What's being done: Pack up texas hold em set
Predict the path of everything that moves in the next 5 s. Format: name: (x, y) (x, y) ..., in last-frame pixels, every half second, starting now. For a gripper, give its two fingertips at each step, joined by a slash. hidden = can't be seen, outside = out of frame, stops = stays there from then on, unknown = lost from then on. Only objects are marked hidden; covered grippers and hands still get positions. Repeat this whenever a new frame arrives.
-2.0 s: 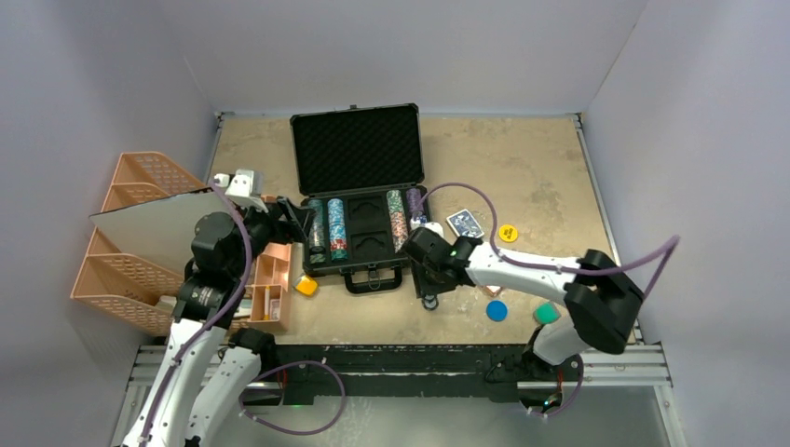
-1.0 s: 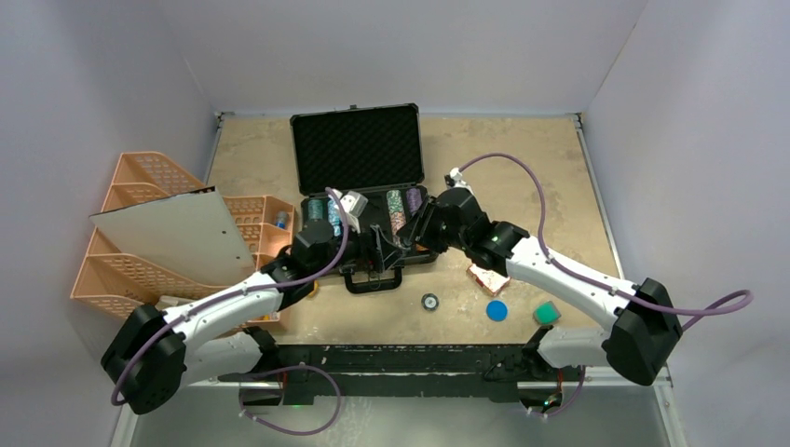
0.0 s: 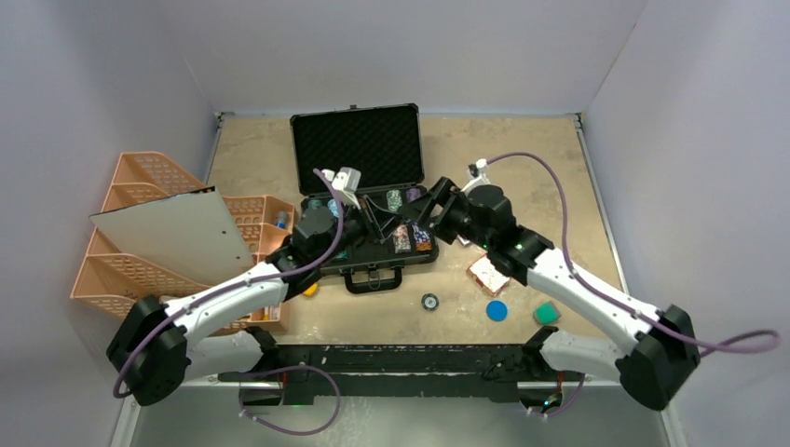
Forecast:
dark poker chip with white centre: hidden (411, 209) (406, 212) (402, 216) hidden hidden hidden hidden (317, 257) stops
robot's left gripper: (403, 213)/(404, 214) (407, 207)/(407, 207) (406, 216)/(406, 216) (387, 219)/(397, 214) (273, 198)/(305, 192) (242, 190)/(278, 182) (245, 192)/(282, 185) (245, 193)/(281, 185) (243, 193)/(280, 185) (248, 194)/(284, 188) (263, 193)/(299, 192)
robot's right gripper: (399, 210)/(418, 222) (418, 211)/(423, 216) (415, 212)/(415, 212) (407, 211)/(407, 211) (366, 224)/(366, 224) (312, 236)/(312, 236) (312, 240)/(312, 240) (316, 248)/(317, 245) (313, 243)/(317, 232) (366, 229)/(382, 220) (422, 281)/(448, 276)

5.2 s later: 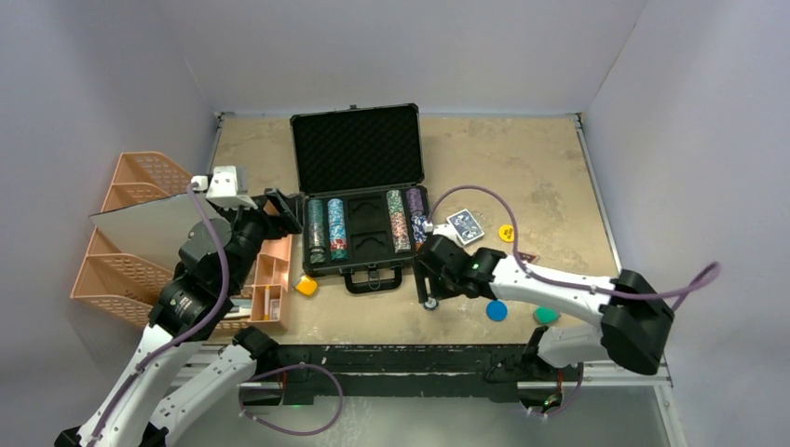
dark poker chip with white centre: (430, 301) (429, 301) (427, 299) (425, 293) hidden hidden hidden hidden (410, 227) (409, 237) (402, 238)
robot's left gripper: (267, 193)/(302, 192) (262, 194)/(298, 191) (258, 194)/(293, 191) (286, 210)/(318, 209) (357, 244)/(376, 250) (387, 239)/(405, 249) (397, 230)/(403, 233) (398, 221)/(400, 222) (410, 229)/(411, 229) (410, 240)/(410, 241) (403, 234)/(406, 246)
robot's right gripper: (420, 294)/(447, 288) (421, 303)/(441, 298) (420, 302)/(433, 298) (417, 280)/(431, 279) (411, 238)/(422, 242) (397, 231)/(407, 236) (394, 227)/(403, 233) (393, 218)/(410, 228) (420, 227)/(427, 218) (414, 239)/(415, 235) (412, 238)/(412, 238)

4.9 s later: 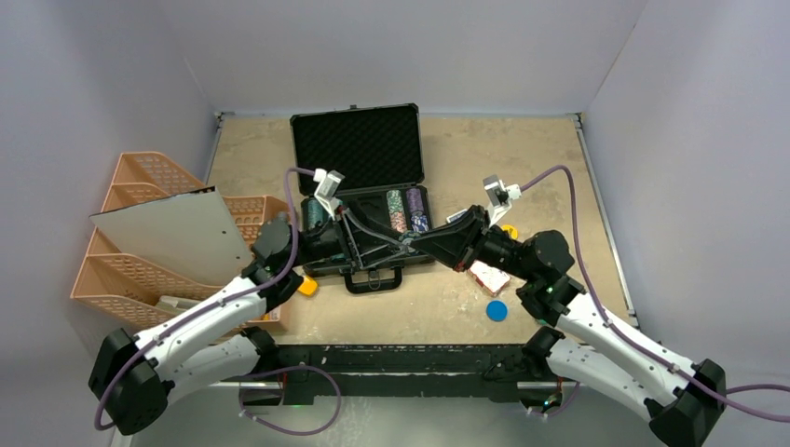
dark poker chip with white centre: (405, 241) (384, 222) (325, 230) hidden hidden hidden hidden hidden hidden hidden hidden
robot's left gripper: (407, 236)/(407, 245) (326, 198)/(353, 204) (246, 192)/(286, 186) (235, 198)/(276, 190) (232, 199)/(276, 190) (231, 199)/(276, 190) (231, 199)/(276, 190) (231, 199)/(276, 189) (231, 199)/(275, 189) (240, 200)/(284, 192) (245, 200)/(289, 194)
robot's right gripper: (412, 239)/(412, 239) (388, 221)/(388, 221) (326, 228)/(326, 228) (314, 239)/(314, 239) (317, 241)/(317, 241) (316, 242)/(316, 242) (320, 249)/(320, 249) (315, 257)/(317, 238) (307, 244)/(311, 236) (301, 252)/(303, 250) (301, 252)/(304, 248)

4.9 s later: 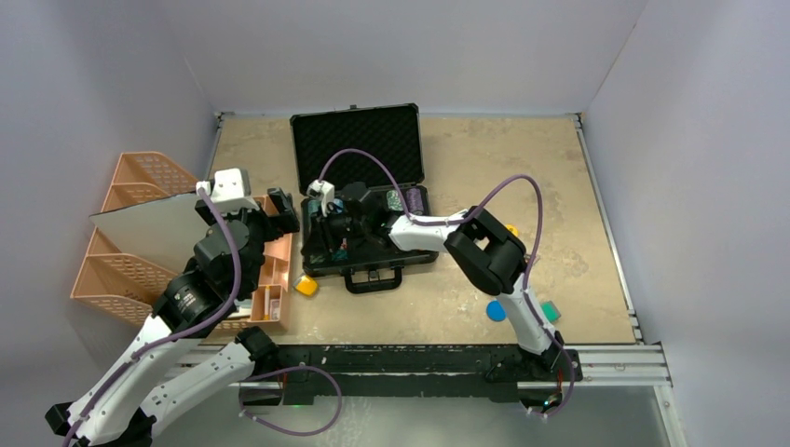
robot's left gripper: (244, 200)/(289, 193) (246, 200)/(290, 194) (248, 199)/(292, 193) (247, 199)/(291, 193) (248, 199)/(292, 193) (250, 199)/(294, 194) (249, 199)/(292, 193) (244, 200)/(287, 193) (261, 199)/(304, 197) (274, 200)/(316, 200) (278, 200)/(320, 201)
robot's right gripper: (302, 252)/(305, 249) (302, 252)/(302, 251) (307, 245)/(309, 244) (307, 247)/(310, 244) (307, 248)/(311, 246) (306, 250)/(310, 248) (310, 249)/(314, 248) (346, 222)/(353, 220) (436, 243)/(467, 241) (460, 263)/(495, 262) (468, 258)/(502, 261)

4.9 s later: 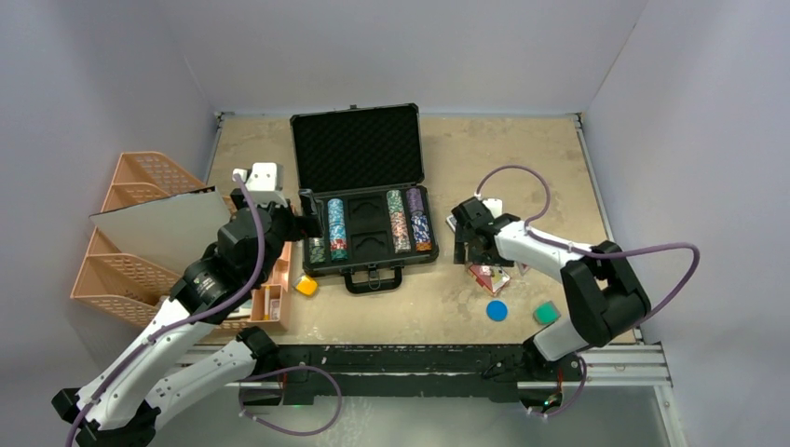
red card deck: (489, 275) (488, 279) (482, 283) (478, 283) (475, 278) (425, 270) (395, 261) (376, 239) (358, 230) (364, 237) (375, 240)
robot's left gripper: (278, 200)/(320, 201) (277, 201)/(319, 202) (276, 201)/(318, 202) (276, 201)/(318, 202) (299, 209)/(337, 212) (371, 233)/(396, 235) (391, 259)/(404, 256) (383, 248)/(387, 248) (349, 233)/(356, 231) (359, 239)/(364, 237) (370, 240)/(376, 237)
robot's right gripper: (468, 260)/(502, 262) (468, 264)/(501, 273) (463, 268)/(493, 280) (460, 276)/(490, 284) (458, 273)/(483, 277) (408, 265)/(427, 253) (391, 269)/(406, 250) (387, 259)/(407, 237) (401, 231)/(427, 219) (404, 242)/(430, 235) (405, 241)/(431, 234)

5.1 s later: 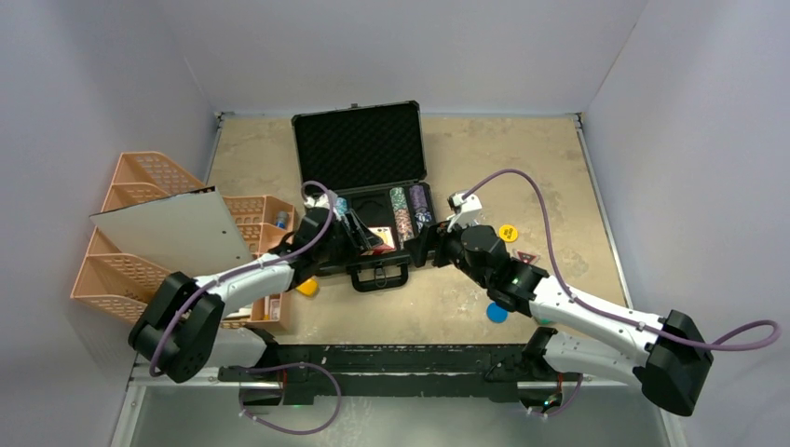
robot's left gripper: (366, 248)/(381, 240) (348, 233)/(371, 224) (356, 243)/(367, 239) (360, 242)/(367, 240) (362, 226)/(374, 225) (365, 238)/(372, 237) (363, 236)/(375, 236) (332, 210)/(363, 212) (328, 219)/(359, 223) stops
robot's right gripper: (405, 242)/(432, 235) (408, 245)/(434, 238) (411, 248)/(438, 241) (414, 247)/(441, 240) (409, 256)/(435, 246) (408, 258)/(434, 249) (415, 241)/(444, 239) (458, 220)/(490, 224) (455, 228)/(487, 225) (452, 232)/(482, 229) (457, 238)/(480, 239)

